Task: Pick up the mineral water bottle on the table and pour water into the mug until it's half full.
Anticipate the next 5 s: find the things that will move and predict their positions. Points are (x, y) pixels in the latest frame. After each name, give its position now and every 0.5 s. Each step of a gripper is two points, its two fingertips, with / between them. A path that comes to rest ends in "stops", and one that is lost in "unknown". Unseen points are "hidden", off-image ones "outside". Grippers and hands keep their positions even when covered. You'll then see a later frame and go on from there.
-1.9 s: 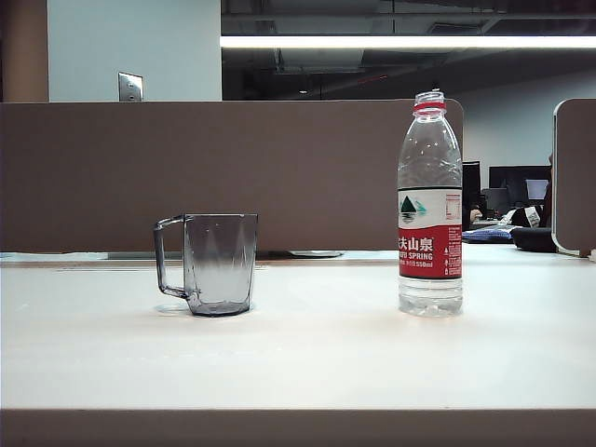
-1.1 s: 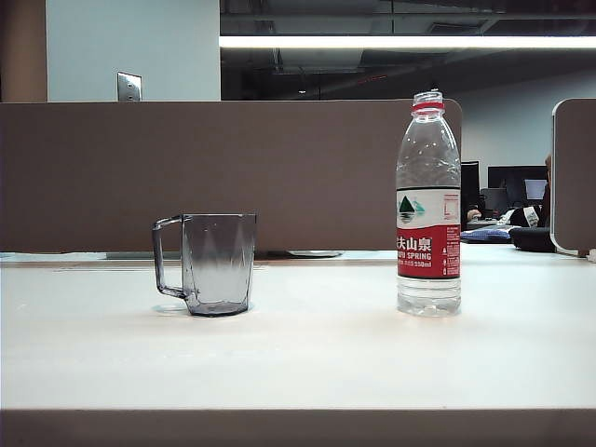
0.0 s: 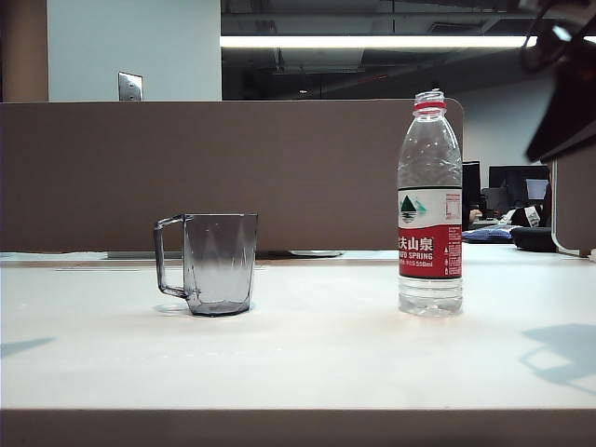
clear water bottle with red label: (430, 209) (430, 209) (430, 209) (430, 209) (428, 210) (428, 208) (429, 199) (430, 171) (408, 124) (363, 155) (349, 180)
robot's left gripper: outside outside outside outside outside outside outside (21, 11)/(21, 11) outside outside outside
robot's right gripper: (530, 156)/(543, 157) (473, 158)/(538, 164) (423, 190)/(482, 196) (401, 212)/(459, 221) (393, 238)/(449, 245) (406, 239)/(438, 244) (409, 224)/(441, 227) (416, 195)/(450, 198) (395, 143)/(426, 141) (365, 188)/(393, 169) (378, 206)/(396, 178)

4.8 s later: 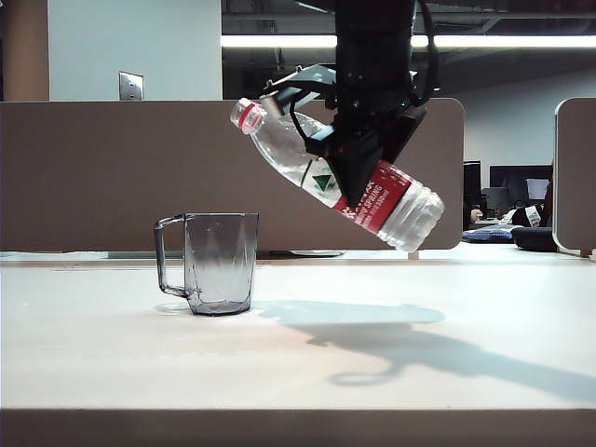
clear water bottle with red label: (341, 177) (367, 186) (375, 184) (360, 179) (358, 188) (353, 182) (349, 179) (353, 177) stops
robot's right gripper: (356, 201)/(379, 177) (389, 206)/(403, 178) (402, 201)/(410, 169) (388, 197)/(396, 165) (390, 209)/(393, 176) (387, 201)/(387, 170) (381, 194)/(381, 163) (386, 189)/(382, 158) stops

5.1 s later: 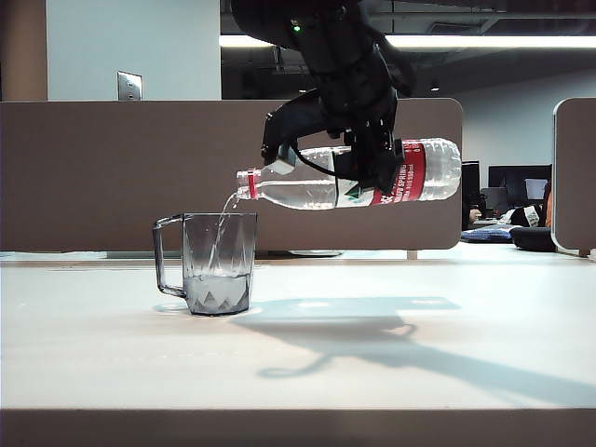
clear water bottle with red label: (354, 175) (355, 173) (353, 166) (354, 152) (368, 120) (379, 102) (405, 98) (427, 149) (415, 205) (411, 211) (405, 210)
robot's right gripper: (387, 188)/(383, 157) (388, 186)/(384, 155) (387, 175)/(383, 144) (368, 190)/(374, 161) (364, 139)/(399, 133) (359, 127)/(392, 127) (380, 133)/(414, 135) (400, 200)/(436, 202) (381, 233)/(439, 235) (379, 227)/(437, 229) (373, 214)/(443, 218)

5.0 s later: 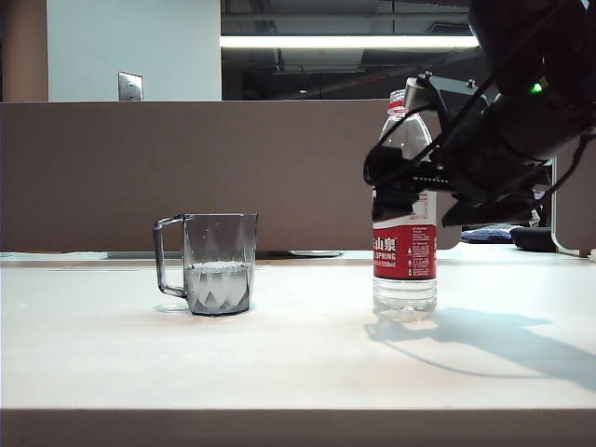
robot's right gripper: (373, 215)/(443, 219) (408, 210)/(483, 212) (497, 64)/(579, 85) outside outside outside outside outside outside stops

